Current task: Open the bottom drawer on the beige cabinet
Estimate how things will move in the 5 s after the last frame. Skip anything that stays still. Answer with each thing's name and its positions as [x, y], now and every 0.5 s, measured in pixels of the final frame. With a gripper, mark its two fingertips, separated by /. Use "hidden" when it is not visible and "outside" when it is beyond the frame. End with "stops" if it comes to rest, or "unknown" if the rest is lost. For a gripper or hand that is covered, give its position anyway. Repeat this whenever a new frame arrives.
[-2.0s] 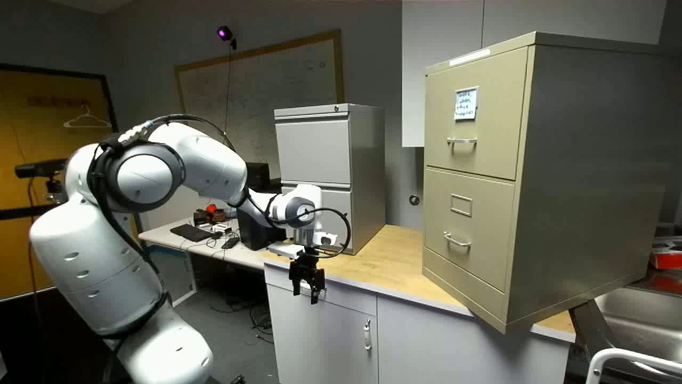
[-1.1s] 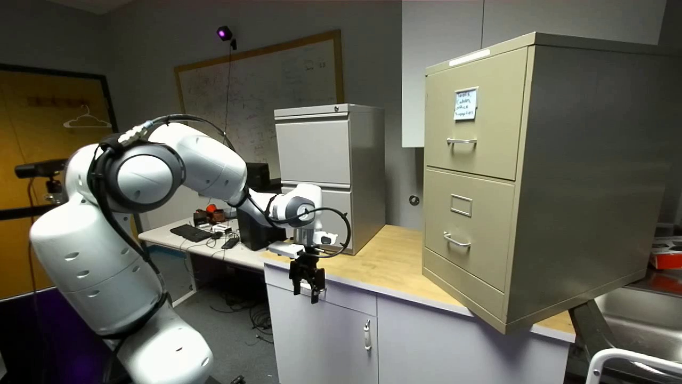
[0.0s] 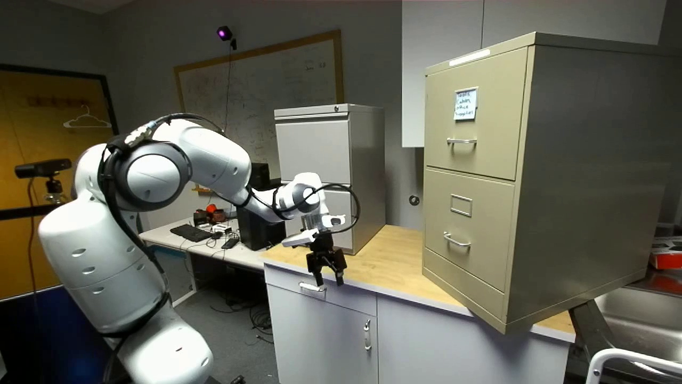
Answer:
gripper: [340, 285]/[321, 285] [360, 267]/[341, 274] [376, 261]/[357, 267] [396, 240]/[377, 250] [411, 222]/[392, 233] [421, 220]/[402, 233] [442, 230]/[421, 243] [451, 231]/[431, 245] [449, 236]/[427, 249] [452, 238]/[429, 250] [454, 243]/[432, 254]

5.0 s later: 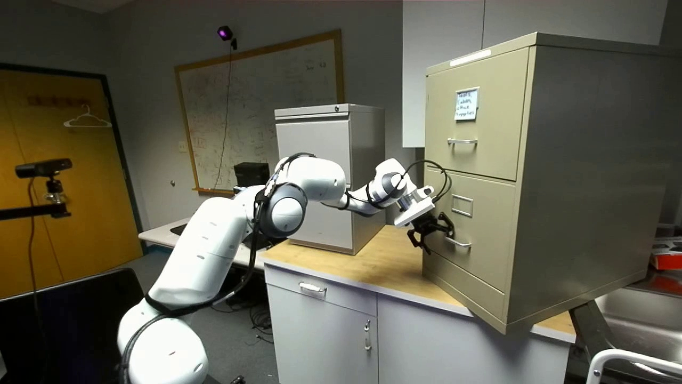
beige filing cabinet drawer: [468, 227] [468, 227] [468, 227] [467, 227] [466, 227] [464, 228] [460, 231] [452, 234] [443, 239] [433, 243] [422, 247]
gripper: [454, 243]/[432, 254] [454, 242]/[444, 247] [453, 243]/[448, 245] [452, 242]/[448, 245] [452, 242]/[448, 245] [450, 242]/[446, 245] [442, 244]/[438, 247] [420, 248]/[416, 251] [399, 251]/[395, 255] [375, 255]/[371, 259] [350, 260]/[345, 264]

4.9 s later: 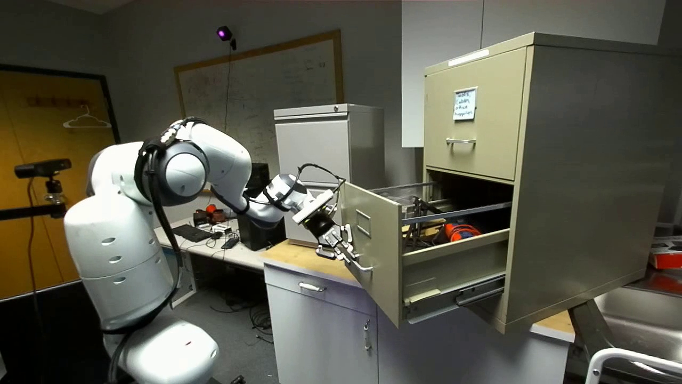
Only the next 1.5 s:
gripper: [355, 259]/[351, 263] [336, 264]/[321, 274] [331, 264]/[305, 280] [330, 263]/[304, 280]

